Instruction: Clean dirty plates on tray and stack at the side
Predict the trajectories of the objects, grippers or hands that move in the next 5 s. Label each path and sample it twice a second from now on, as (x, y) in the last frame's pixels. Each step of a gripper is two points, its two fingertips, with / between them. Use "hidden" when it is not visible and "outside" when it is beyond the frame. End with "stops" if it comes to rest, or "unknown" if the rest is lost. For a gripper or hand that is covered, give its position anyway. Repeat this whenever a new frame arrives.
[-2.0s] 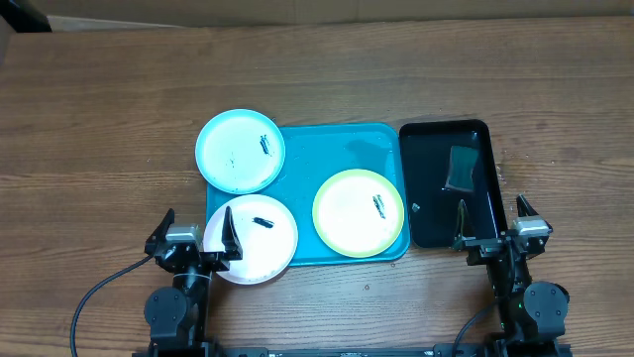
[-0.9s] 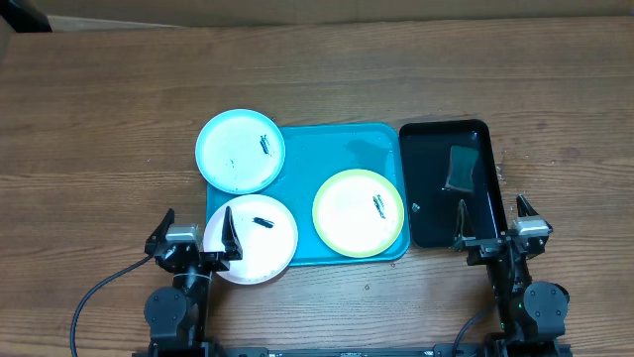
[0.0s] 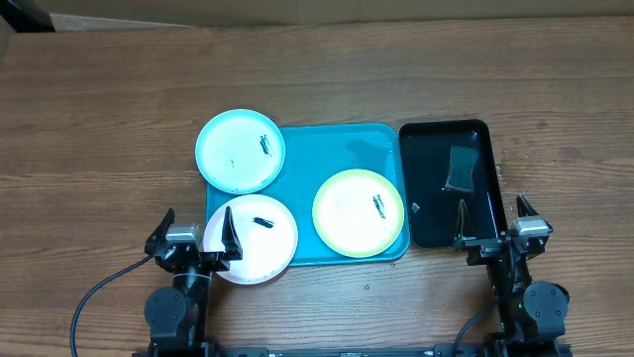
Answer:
robot's left gripper: (174, 212)/(226, 210) (174, 212)/(226, 210) (174, 212)/(226, 210) (179, 218)/(231, 217) (180, 197)/(238, 203) (209, 196)/(256, 191) (260, 193)/(278, 190) (289, 195)/(309, 192) (303, 197)/(322, 196) (305, 197)/(320, 197) (312, 202)/(324, 202)
robot's right gripper: (462, 204)/(518, 198) (463, 202)/(519, 196) (462, 203)/(518, 197) (468, 199)/(526, 193) (479, 179)/(542, 175) (469, 150)/(531, 149) (460, 158)/(497, 160) (453, 171)/(487, 175) (454, 169)/(486, 172) (454, 173)/(486, 176) (454, 176)/(485, 179)

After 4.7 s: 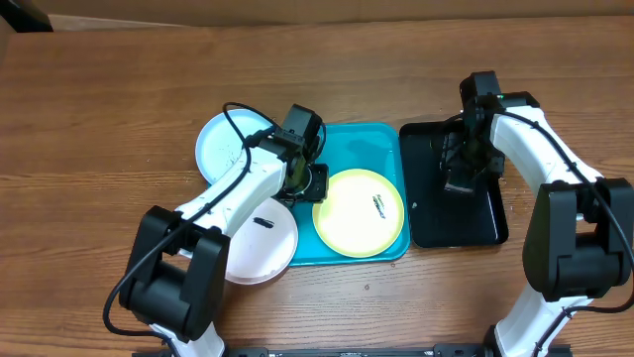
yellow plate: (359, 213) (359, 213) (359, 213) (355, 211) (343, 200) stops
robot's left gripper: (309, 197)/(321, 196) (312, 204)/(325, 205) (312, 206)/(319, 206) (312, 208)/(312, 208) (293, 193)/(298, 193) (281, 205)/(299, 205) (282, 204)/(300, 203) (288, 200)/(298, 199) (291, 193)/(301, 192) (290, 191)/(303, 190) (293, 193)/(296, 192)
robot's right gripper: (454, 176)/(485, 179) (454, 176)/(485, 179) (454, 176)/(485, 179) (454, 176)/(485, 179) (452, 175)/(487, 179) (451, 175)/(487, 179) (451, 178)/(487, 182) (451, 178)/(485, 181) (452, 179)/(479, 182) (462, 185)/(466, 186) (465, 183)/(467, 184)

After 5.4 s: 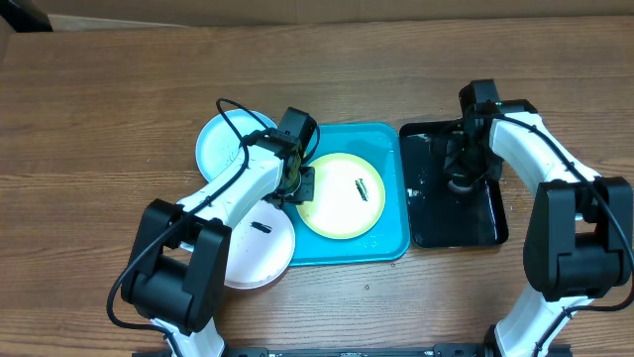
yellow plate: (340, 196) (340, 196) (341, 195) (342, 195) (342, 195) (342, 195) (343, 193) (337, 188) (336, 186) stops
green sponge: (462, 173) (462, 173) (461, 176) (460, 182) (459, 184) (462, 182) (457, 180) (458, 177) (456, 174) (436, 172) (393, 172)
robot's left gripper: (292, 198)/(296, 198) (290, 188)/(301, 189) (296, 192)/(298, 192) (295, 190)/(301, 190) (295, 190)/(301, 190) (297, 191)/(298, 191) (297, 194)/(299, 194) (292, 189)/(292, 189) (292, 188)/(292, 188) stops
robot's right gripper: (466, 186)/(467, 186) (466, 186)/(467, 186) (468, 175)/(469, 176) (456, 194)/(472, 196) (457, 189)/(471, 191) (467, 185)/(468, 185) (459, 183)/(459, 183) (462, 181)/(462, 181) (463, 179)/(463, 179) (436, 153)/(436, 153) (377, 164)/(378, 164)

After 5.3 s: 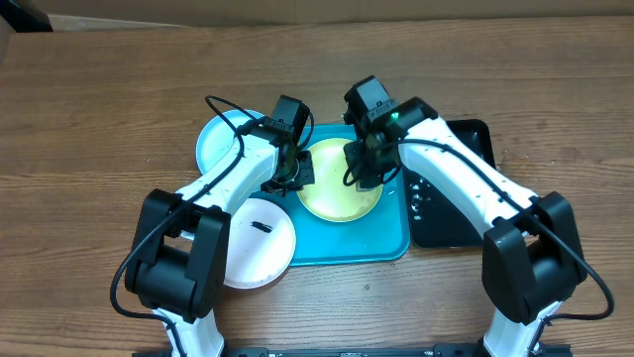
yellow plate: (339, 180) (341, 181) (350, 181) (351, 184) stops
green sponge: (368, 172) (371, 181) (378, 180) (372, 175) (366, 170) (374, 160) (367, 176) (361, 179) (412, 182) (464, 184) (459, 184)
robot's left gripper: (296, 185)/(296, 185) (298, 186)/(298, 186) (308, 189)/(308, 189) (308, 191)/(309, 191) (307, 191)/(308, 191) stops
robot's right gripper: (369, 174)/(369, 174) (375, 186)/(375, 186) (384, 186)/(384, 186) (382, 190)/(382, 190) (362, 196)/(362, 196) (376, 166)/(377, 166) (372, 183)/(373, 183) (351, 185)/(351, 185) (443, 164)/(443, 164) (462, 189)/(472, 189) (480, 127)/(520, 136)

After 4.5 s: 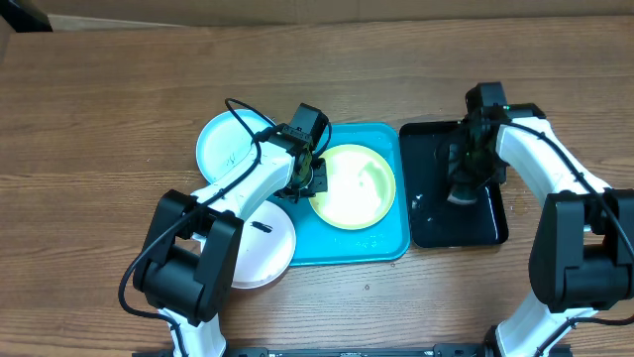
yellow plate: (352, 186) (352, 187) (337, 173) (337, 129) (408, 135) (449, 145) (450, 141) (460, 164) (384, 112) (157, 83) (146, 115)
robot's left gripper: (308, 191)/(308, 191) (303, 192)/(312, 190) (302, 188)/(302, 188) (287, 131)/(287, 131) (363, 127)/(363, 127) (421, 130)/(421, 130) (424, 127)/(424, 127) (424, 148)/(424, 148) (327, 104)/(327, 104) (116, 119)/(116, 119) (72, 156)/(72, 156)
robot's right gripper: (462, 189)/(472, 189) (480, 127)/(520, 136) (558, 130)/(606, 158) stops

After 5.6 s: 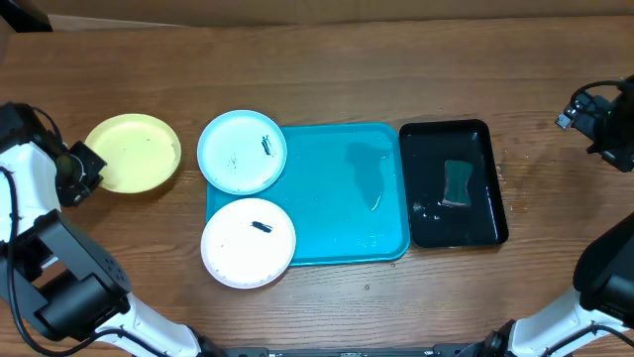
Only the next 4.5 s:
yellow plate: (133, 153) (158, 160) stops
robot's left gripper: (96, 182)/(96, 182) (114, 193)/(135, 173) (150, 142)/(150, 142) (178, 137)/(199, 130) (206, 166)/(227, 159) (249, 197)/(273, 195) (211, 272)/(228, 262) (221, 281)/(233, 270) (229, 288)/(238, 279) (232, 290)/(237, 285)

